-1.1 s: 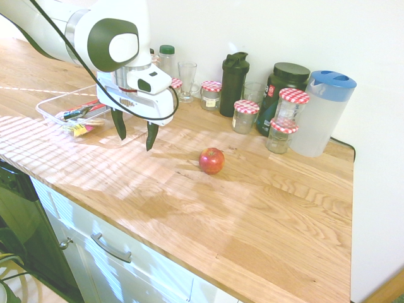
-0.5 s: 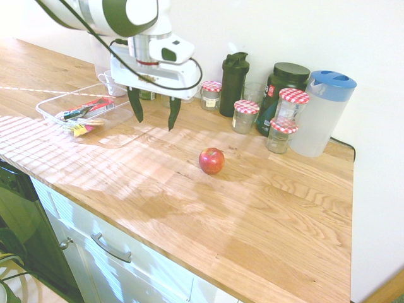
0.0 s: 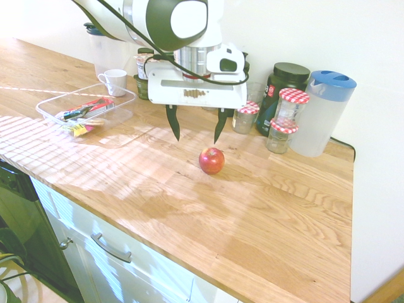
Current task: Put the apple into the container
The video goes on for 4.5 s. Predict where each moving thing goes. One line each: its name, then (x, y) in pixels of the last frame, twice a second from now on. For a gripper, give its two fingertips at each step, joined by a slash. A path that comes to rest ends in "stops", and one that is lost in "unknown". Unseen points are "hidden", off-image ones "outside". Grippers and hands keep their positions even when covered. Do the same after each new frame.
red apple: (211, 161) (211, 161) (211, 161) (211, 161) (204, 153) (165, 90) (120, 82) (114, 91) (116, 102) (116, 105)
robot gripper: (178, 141)/(214, 144) (190, 158)/(224, 159) (195, 164)/(226, 166) (195, 165)/(225, 167) (191, 158)/(218, 161) (151, 93)/(179, 97) (109, 86)/(132, 89) (104, 95)/(126, 98) (107, 105)/(128, 109) (106, 107)/(128, 111)

